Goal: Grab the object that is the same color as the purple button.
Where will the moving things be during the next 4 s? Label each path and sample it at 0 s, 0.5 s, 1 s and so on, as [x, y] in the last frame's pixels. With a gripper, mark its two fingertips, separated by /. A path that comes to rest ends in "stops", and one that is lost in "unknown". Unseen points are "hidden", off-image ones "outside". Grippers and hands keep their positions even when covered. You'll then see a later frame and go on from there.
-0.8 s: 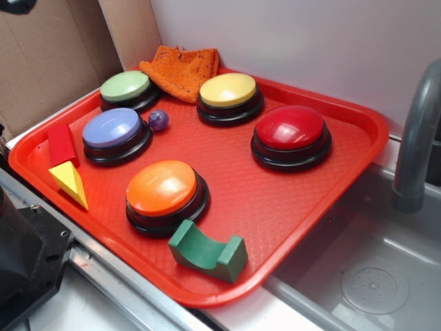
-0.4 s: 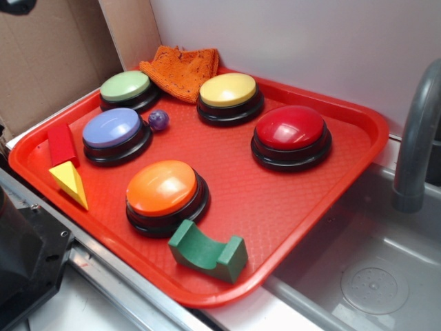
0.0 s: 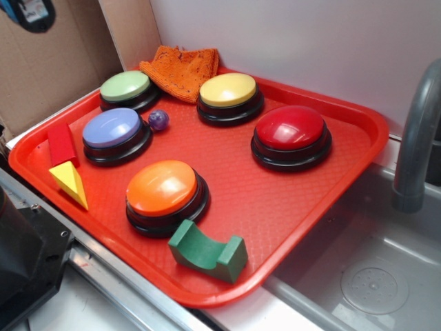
small purple ball: [158, 120] [158, 120] [158, 120] [158, 120] [158, 120] [156, 120] [152, 100] [147, 74] [145, 59]
purple button with black base: [118, 137] [118, 137] [118, 137] [118, 137] [118, 137] [117, 137] [115, 139] [112, 141] [111, 142]
robot's right gripper: [25, 15]/[49, 29] [96, 44]/[114, 61] [141, 76]/[156, 95] [163, 103]/[175, 124] [165, 113]/[177, 134] [164, 117]/[174, 132] [162, 119]/[172, 132] [149, 85]/[164, 97] [146, 50]/[165, 61]

